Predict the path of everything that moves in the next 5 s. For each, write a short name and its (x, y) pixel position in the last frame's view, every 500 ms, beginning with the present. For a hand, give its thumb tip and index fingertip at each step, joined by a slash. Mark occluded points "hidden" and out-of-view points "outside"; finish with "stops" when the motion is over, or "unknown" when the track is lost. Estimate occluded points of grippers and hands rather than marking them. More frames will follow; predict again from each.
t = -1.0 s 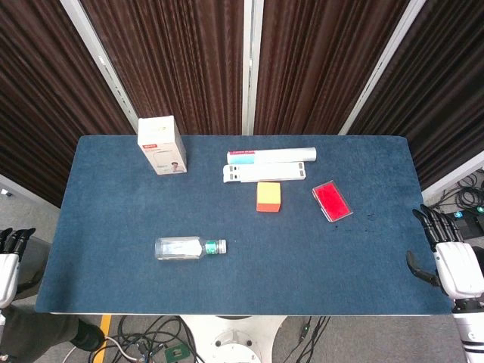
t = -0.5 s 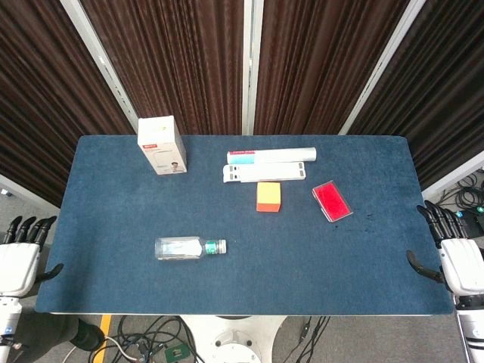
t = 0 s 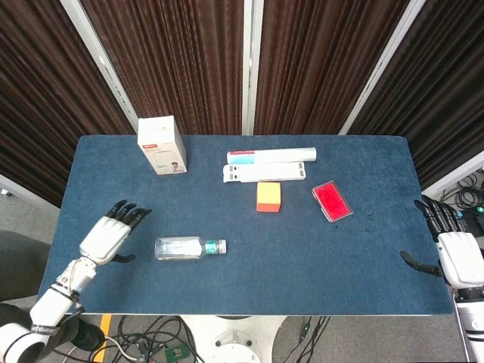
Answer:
clear plastic bottle with green label: (188, 248) (188, 248) (192, 246) (209, 242) (220, 237) (222, 238) stops
white bottle cap: (222, 247) (222, 247) (227, 245) (245, 237) (256, 231) (258, 233) (259, 234) stops
left hand: (135, 256)/(151, 210) (169, 265)/(190, 225) (185, 259)/(198, 231) (206, 254)/(213, 227) (217, 250)/(223, 222) (219, 251)/(225, 223) (220, 252)/(227, 224) stops
right hand: (402, 252)/(414, 201) (400, 252)/(411, 202) (397, 245)/(397, 203) (346, 240)/(326, 209) (300, 260)/(280, 221) (287, 259)/(267, 221) (282, 262)/(261, 224) (279, 263)/(258, 225) (277, 265)/(255, 227) (278, 267)/(255, 229) (278, 262)/(257, 224)

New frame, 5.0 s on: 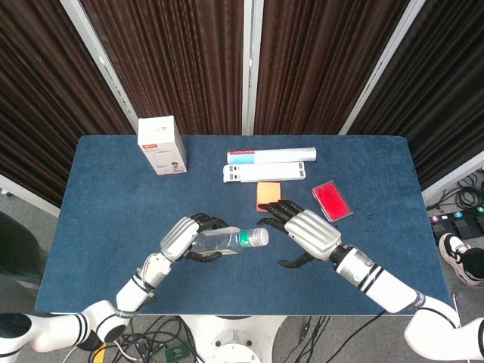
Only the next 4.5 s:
clear plastic bottle with green label: (225, 241) (225, 240) (225, 240) (226, 239) (224, 239) (223, 237) (222, 237) (205, 235) (188, 234) (188, 234)
white bottle cap: (262, 237) (262, 237) (262, 236) (262, 234) (260, 232) (259, 230) (259, 226) (275, 226) (285, 234) (280, 241)
left hand: (222, 253)/(228, 226) (222, 253)/(228, 225) (222, 253)/(229, 225) (223, 253)/(229, 225) (222, 253)/(228, 225) (221, 251)/(227, 223) (219, 251)/(224, 222) (199, 250)/(209, 220) (167, 247)/(179, 210) (152, 240)/(159, 197)
right hand: (278, 262)/(257, 224) (280, 264)/(259, 226) (279, 265)/(257, 227) (270, 244)/(250, 214) (269, 244)/(251, 216) (265, 240)/(252, 218) (264, 235)/(253, 216) (279, 235)/(269, 215) (289, 243)/(279, 224) (284, 250)/(274, 232)

